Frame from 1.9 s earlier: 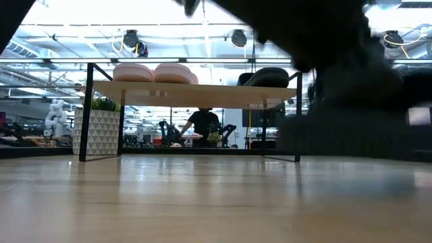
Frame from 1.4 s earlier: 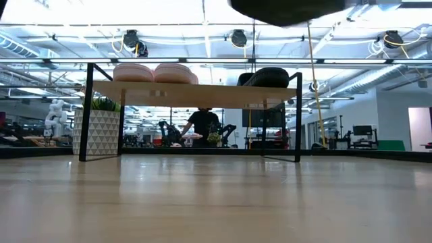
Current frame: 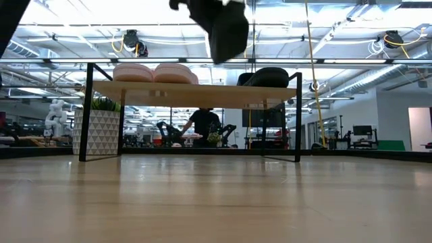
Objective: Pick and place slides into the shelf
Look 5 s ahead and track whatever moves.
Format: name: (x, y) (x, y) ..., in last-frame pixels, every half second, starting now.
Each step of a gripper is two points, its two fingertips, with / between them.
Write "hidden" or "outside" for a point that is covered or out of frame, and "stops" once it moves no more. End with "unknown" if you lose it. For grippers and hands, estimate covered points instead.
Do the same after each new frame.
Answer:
black slide sandal: (229, 32) (224, 46) (220, 60) (218, 69) (222, 77) (222, 79) (218, 77) (217, 75) (220, 76) stops
robot's left gripper: (215, 36)/(215, 36) (207, 53)/(207, 53) (204, 67)/(204, 67) (204, 69)/(204, 69) (209, 83)/(209, 83) (205, 82)/(205, 82) (204, 82)/(204, 82) (208, 74)/(208, 74) (210, 78)/(210, 78) (207, 80)/(207, 80) (207, 81)/(207, 81)

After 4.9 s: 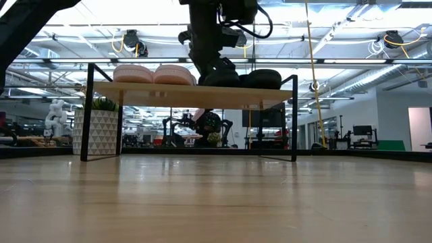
robot's left gripper: (207, 81)/(207, 81) (208, 80)/(210, 82) (207, 81)/(212, 86) (206, 80)/(211, 85) (207, 80)/(212, 86) (210, 80)/(216, 86) (212, 80)/(217, 85) (213, 77)/(217, 83) (214, 73)/(218, 79) (216, 72)/(220, 78) (222, 41)/(227, 47)

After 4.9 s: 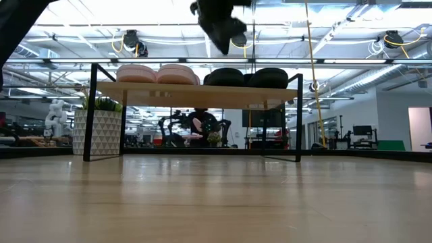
robot's left gripper: (222, 49)/(227, 55) (204, 4)/(208, 4) outside (43, 42)/(45, 43) (47, 104)/(58, 105) (77, 116)/(88, 119) (87, 118)/(99, 122) (86, 121)/(97, 125) (89, 122)/(100, 127) (88, 120)/(99, 126) (87, 118)/(98, 125)

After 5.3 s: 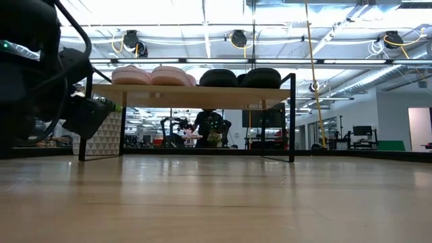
robot's left gripper: (86, 119)/(97, 125) (94, 117)/(105, 124) (98, 116)/(108, 123) (99, 116)/(109, 124) (98, 116)/(108, 124) (97, 116)/(106, 124) (95, 115)/(105, 123) (93, 113)/(103, 121) (86, 102)/(97, 108) (80, 101)/(91, 107) (75, 98)/(86, 104)

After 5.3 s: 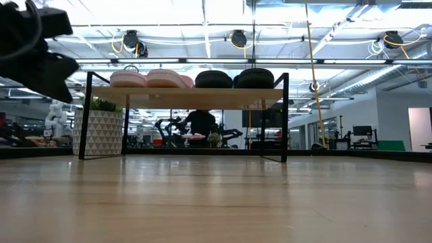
pink slide sandal: (132, 80) (132, 80) (132, 80) (132, 80) (132, 80) (130, 80) (126, 80) stops
pink slide sandal: (169, 80) (169, 80) (169, 80) (169, 80) (169, 80) (168, 80) (164, 80) stops
robot's left gripper: (61, 95)/(72, 101) (54, 44)/(57, 43) (23, 3)/outside (17, 50)/(0, 32) (90, 76)/(93, 72) (118, 42)/(114, 34) (138, 77)/(135, 71) (114, 65)/(104, 56) (103, 68)/(91, 58) (109, 83)/(101, 74) (99, 22)/(82, 2)
robot's right gripper: outside outside outside outside (352, 19)/(351, 23) (355, 23)/(355, 28) (358, 29)/(358, 33) (361, 46)/(360, 51) stops

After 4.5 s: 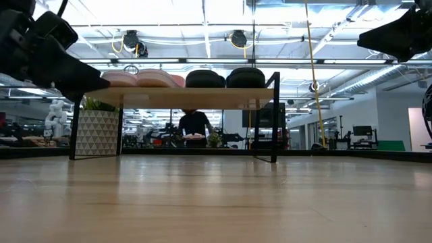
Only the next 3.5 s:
robot's left gripper: (109, 83)/(101, 74) (99, 22)/(82, 2) (91, 54)/(75, 38) (91, 64)/(76, 48) stops

